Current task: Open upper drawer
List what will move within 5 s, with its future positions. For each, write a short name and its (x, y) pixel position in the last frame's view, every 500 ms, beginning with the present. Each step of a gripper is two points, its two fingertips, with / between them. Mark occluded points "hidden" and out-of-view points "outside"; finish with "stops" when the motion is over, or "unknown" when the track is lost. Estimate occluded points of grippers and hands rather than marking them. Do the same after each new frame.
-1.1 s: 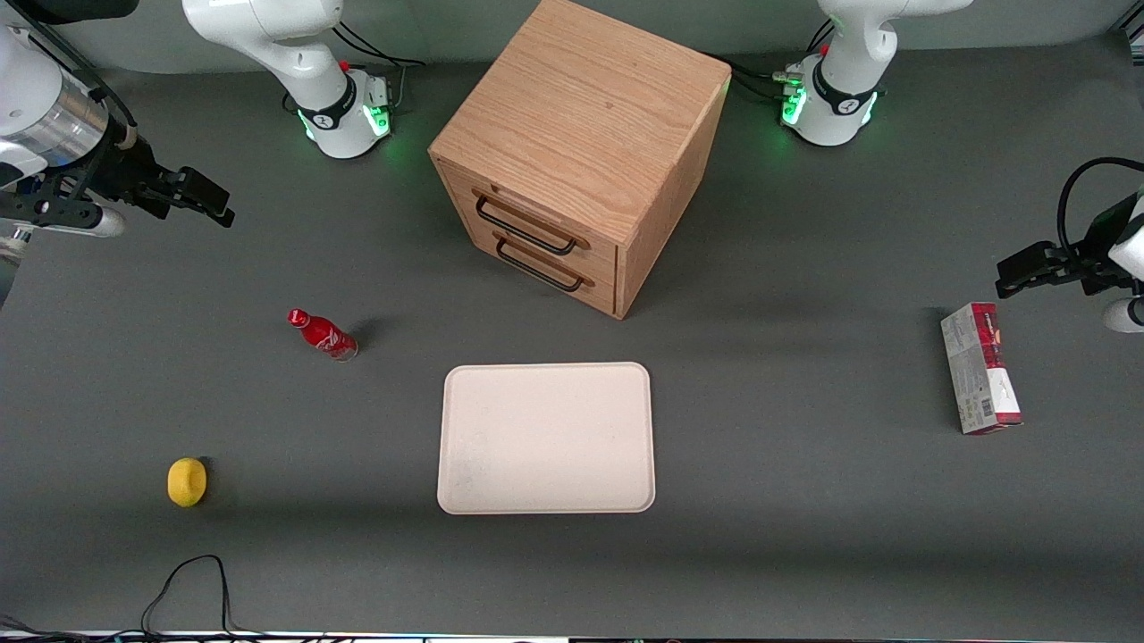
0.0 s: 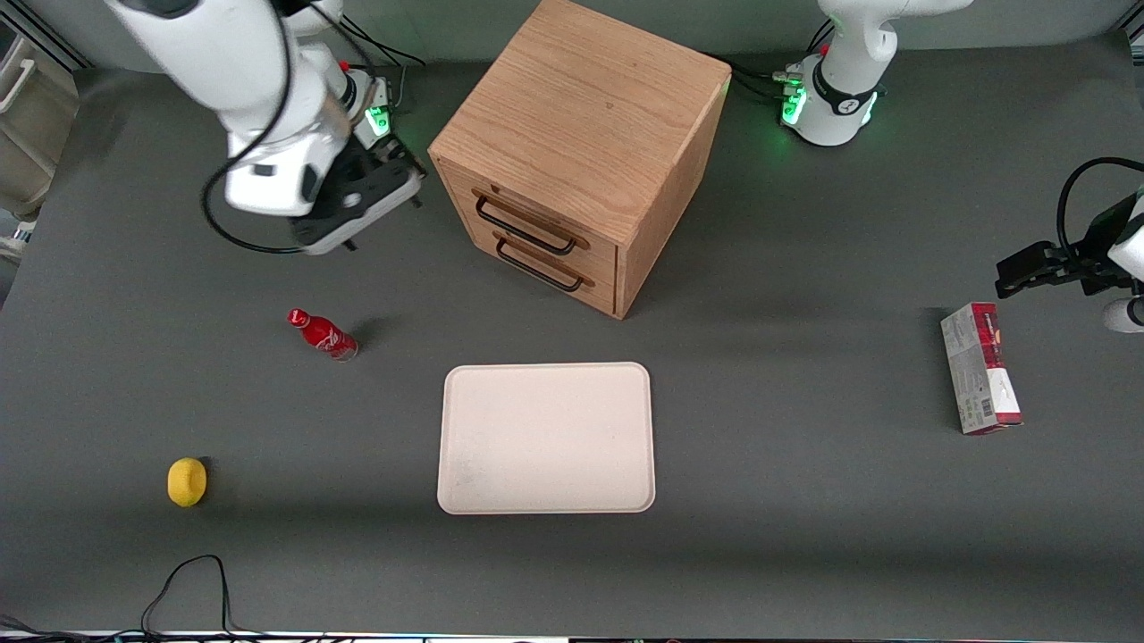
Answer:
wooden upper drawer with black handle: (570, 159) (570, 159) (570, 159) (570, 159) (570, 159) (566, 165) (547, 194) (529, 222) (509, 252) (486, 287) (484, 289)
gripper: (357, 243)/(416, 203) (426, 236)/(467, 183) (461, 246)/(491, 191) (488, 266)/(511, 212) (498, 275)/(520, 222) (505, 281)/(526, 229) (503, 291)/(525, 240) (465, 335)/(492, 286) (418, 378)/(450, 329) (368, 417)/(406, 369) (274, 428)/(329, 379)

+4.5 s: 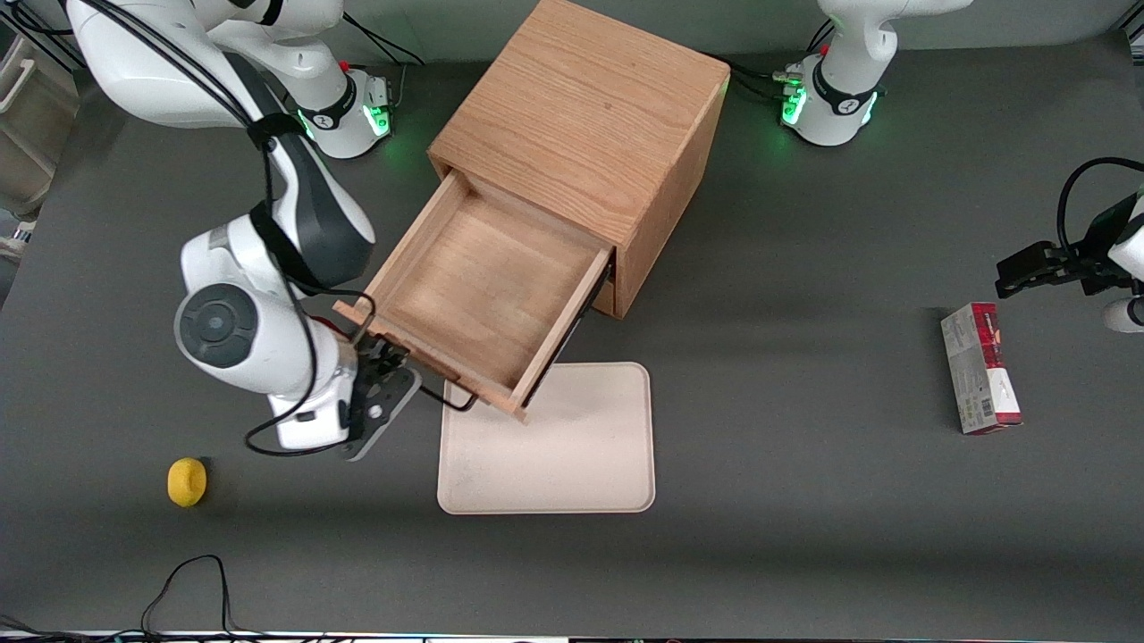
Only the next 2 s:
gripper: (360, 422)/(400, 373) (263, 423)/(319, 375) (145, 322)/(209, 310) (131, 222)/(195, 220) (147, 218)/(213, 215)

